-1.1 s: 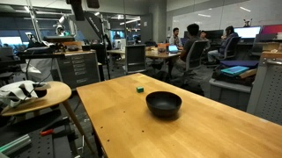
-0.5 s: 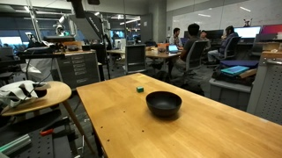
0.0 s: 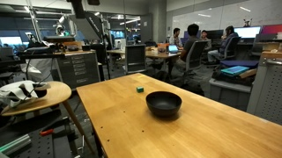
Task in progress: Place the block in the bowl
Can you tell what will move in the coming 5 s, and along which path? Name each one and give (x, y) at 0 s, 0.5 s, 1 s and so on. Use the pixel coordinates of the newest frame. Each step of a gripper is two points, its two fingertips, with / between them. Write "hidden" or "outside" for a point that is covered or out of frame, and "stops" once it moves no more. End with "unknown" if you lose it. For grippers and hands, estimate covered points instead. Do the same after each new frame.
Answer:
green block: (140, 90) (140, 90) (140, 90) (140, 90) (140, 90) (140, 90) (140, 90) (140, 90) (141, 90) (144, 89) (148, 80)
gripper: (94, 3)/(82, 17) (103, 16)/(90, 27) (126, 38)/(115, 43) (140, 55)/(130, 55) (147, 63)/(139, 61) (146, 71)/(140, 68) (144, 82)/(138, 78) (142, 90)/(137, 86) (143, 89)/(141, 87) (147, 89)/(144, 87) (149, 78)/(146, 77)

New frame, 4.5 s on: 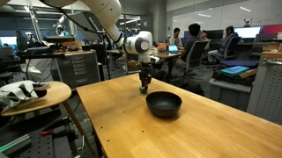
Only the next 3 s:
green block: (143, 90) (148, 81) (153, 71) (163, 78) (167, 93) (168, 103) (168, 107)
gripper: (146, 89)/(144, 87) (149, 79)/(146, 78) (156, 68)/(153, 67) (168, 76)/(165, 74) (172, 93)/(168, 90) (170, 102)/(166, 98) (172, 99)/(165, 92)

